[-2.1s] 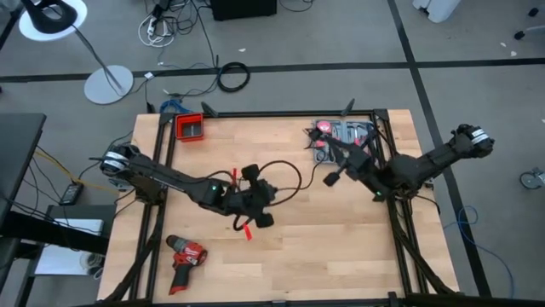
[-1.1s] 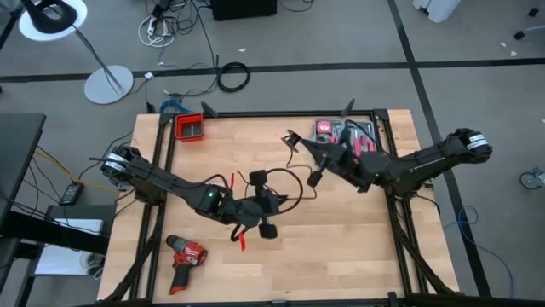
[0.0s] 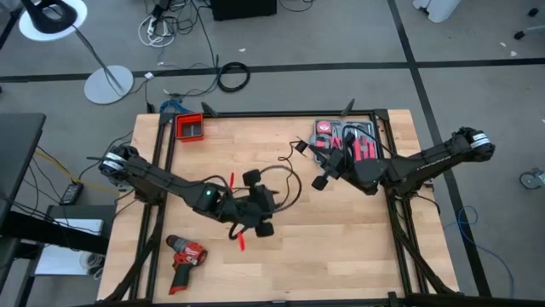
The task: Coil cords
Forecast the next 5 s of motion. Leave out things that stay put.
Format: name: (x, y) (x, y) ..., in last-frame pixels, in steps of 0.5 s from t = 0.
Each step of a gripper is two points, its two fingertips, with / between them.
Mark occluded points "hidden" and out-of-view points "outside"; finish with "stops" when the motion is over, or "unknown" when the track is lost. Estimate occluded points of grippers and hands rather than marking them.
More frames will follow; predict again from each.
black cord spool: (301, 146) (300, 154) (300, 158) (300, 160) (298, 159) (296, 154) (287, 151) (286, 160) (288, 170) (288, 178) (292, 182)
thin black cord: (274, 180) (277, 183) (276, 185) (276, 185) (276, 185) (275, 184) (274, 185) (273, 188) (270, 192) (270, 194) (270, 196)
robot's left gripper: (279, 192)/(282, 201) (273, 173)/(277, 182) (274, 167)/(278, 175) (276, 166)/(280, 174) (279, 171)/(279, 172) (283, 170)/(283, 170) (289, 174)/(289, 174) (284, 174)/(284, 174) (280, 173)/(280, 173) (278, 174)/(278, 175) (277, 173)/(278, 177)
robot's right gripper: (310, 146)/(310, 146) (311, 155)/(311, 155) (311, 159)/(311, 159) (311, 160)/(311, 160) (311, 160)/(311, 160) (309, 154)/(309, 154) (296, 151)/(296, 151) (297, 159)/(297, 159) (299, 171)/(299, 171) (298, 180)/(298, 180) (301, 181)/(301, 181)

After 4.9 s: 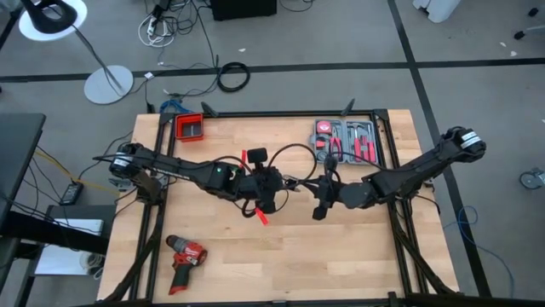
black cord spool: (290, 183) (301, 179) (305, 176) (305, 172) (305, 171) (304, 164) (302, 163) (294, 157) (286, 154) (287, 158) (294, 156)
thin black cord: (270, 196) (272, 196) (272, 195) (270, 193) (267, 193) (261, 194) (258, 199) stops
robot's left gripper: (278, 174)/(278, 176) (274, 177)/(275, 185) (281, 187)/(283, 194) (285, 190)/(287, 197) (287, 191)/(287, 191) (287, 188)/(287, 188) (286, 180)/(286, 181) (289, 189)/(289, 189) (290, 186)/(290, 187) (291, 186)/(291, 187) (283, 194)/(284, 196)
robot's right gripper: (300, 181)/(300, 181) (311, 177)/(311, 177) (317, 171)/(317, 171) (317, 170)/(317, 170) (316, 170)/(316, 170) (316, 163)/(316, 163) (315, 162)/(315, 162) (310, 147)/(310, 147) (299, 151)/(299, 151) (297, 156)/(297, 156) (307, 151)/(307, 151)

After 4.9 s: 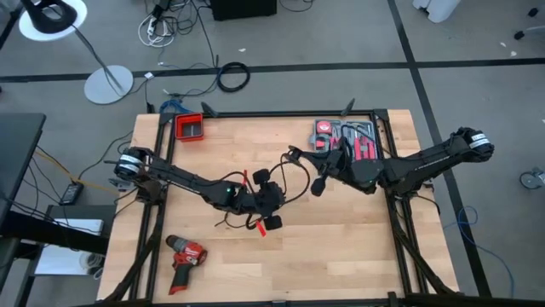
black cord spool: (293, 155) (298, 157) (300, 166) (299, 180) (298, 184) (297, 183) (295, 183) (297, 185) (305, 185) (308, 182) (310, 180)
robot's left gripper: (285, 194)/(286, 197) (283, 190)/(284, 196) (275, 183)/(277, 192) (287, 183)/(288, 193) (288, 181)/(289, 191) (292, 185)/(292, 186) (288, 184)/(288, 184) (290, 193)/(290, 193) (302, 187)/(302, 187) (305, 183)/(305, 183) (306, 182)/(306, 182)
robot's right gripper: (304, 153)/(304, 153) (310, 152)/(310, 152) (311, 160)/(311, 160) (307, 180)/(307, 180) (305, 181)/(305, 181) (303, 180)/(303, 179) (307, 186)/(308, 178) (313, 193)/(314, 186) (300, 188)/(301, 182) (294, 195)/(294, 188) (291, 194)/(291, 189)

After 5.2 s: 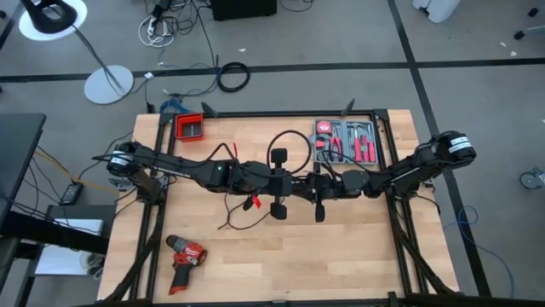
black cord spool: (310, 180) (295, 184) (295, 193) (295, 202) (295, 209) (298, 208) (300, 210) (302, 213) (302, 219) stops
thin black cord: (255, 206) (256, 208) (258, 210) (259, 212) (260, 214) (260, 214) (261, 214) (261, 214) (265, 216) stops
robot's left gripper: (306, 182)/(306, 182) (288, 188)/(288, 188) (285, 188)/(285, 188) (288, 208)/(288, 208) (289, 214)/(289, 214) (290, 214)/(290, 214) (293, 215)/(293, 215) (295, 217)/(295, 217) stops
robot's right gripper: (291, 192)/(291, 191) (302, 197)/(302, 196) (309, 202)/(309, 202) (310, 205)/(310, 205) (313, 205)/(313, 205) (312, 201)/(312, 201) (297, 198)/(297, 197) (296, 202)/(294, 199) (298, 205)/(296, 202) (301, 203)/(299, 200) (301, 199)/(300, 197)

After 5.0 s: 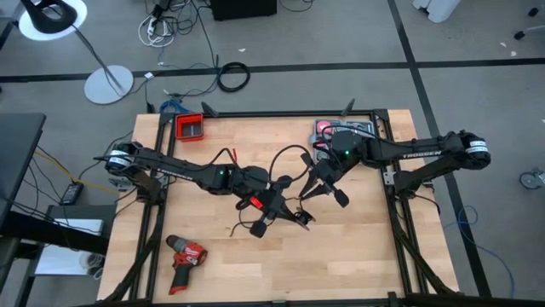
black cord spool: (304, 217) (305, 215) (305, 209) (296, 206) (294, 207) (293, 201) (292, 197) (291, 193) (290, 191) (291, 189) (294, 187)
robot's left gripper: (296, 221)/(296, 221) (297, 218)/(297, 218) (297, 210)/(297, 210) (290, 207)/(290, 207) (288, 208)/(288, 208) (287, 205)/(287, 205) (286, 199)/(286, 199) (286, 196)/(286, 196) (286, 195)/(286, 195) (287, 191)/(287, 191) (286, 184)/(286, 191)
robot's right gripper: (301, 199)/(300, 197) (300, 199)/(300, 199) (303, 206)/(303, 206) (306, 212)/(305, 210) (309, 211)/(307, 207) (307, 199)/(307, 194) (306, 193)/(306, 185) (295, 191)/(295, 182) (291, 190)/(291, 181) (292, 185)/(292, 184) (295, 184)/(295, 184)

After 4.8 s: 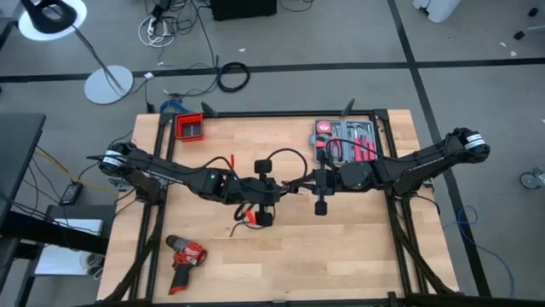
black cord spool: (292, 188) (297, 187) (303, 191) (308, 194) (305, 189) (304, 188) (303, 187) (298, 182) (300, 175) (296, 170) (290, 166)
robot's left gripper: (287, 188)/(287, 191) (279, 187)/(279, 194) (278, 204)/(278, 210) (279, 190)/(280, 196) (280, 187)/(282, 196) (281, 184)/(283, 193) (282, 189)/(282, 190) (285, 186)/(285, 186) (285, 195)/(285, 195) (288, 189)/(288, 189) (291, 191)/(291, 191)
robot's right gripper: (293, 184)/(293, 184) (298, 182)/(298, 182) (310, 182)/(310, 182) (308, 189)/(308, 189) (309, 183)/(309, 183) (309, 183)/(309, 183) (307, 182)/(307, 182) (303, 176)/(303, 176) (304, 169)/(304, 169) (302, 161)/(302, 161) (296, 156)/(296, 156)

